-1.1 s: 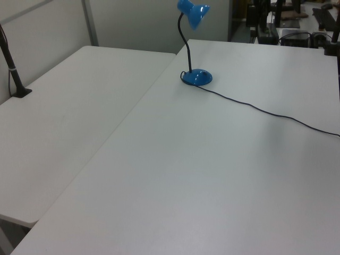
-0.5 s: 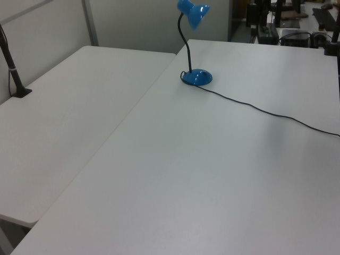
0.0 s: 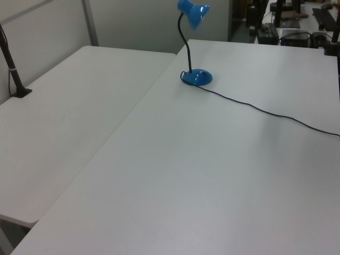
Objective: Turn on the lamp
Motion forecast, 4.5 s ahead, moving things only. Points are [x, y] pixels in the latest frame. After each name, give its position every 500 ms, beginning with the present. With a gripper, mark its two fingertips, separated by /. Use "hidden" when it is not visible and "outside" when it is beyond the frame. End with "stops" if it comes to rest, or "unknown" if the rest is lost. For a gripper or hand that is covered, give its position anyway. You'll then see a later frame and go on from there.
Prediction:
gripper: [258, 28]/[253, 35] [237, 42]/[237, 42] [218, 60]/[218, 60] [211, 68]/[211, 68] [206, 69]/[206, 69] [205, 70]/[205, 71] [203, 71]/[203, 71] [201, 65]/[201, 65] [213, 59]/[213, 59] [248, 48]/[244, 53]

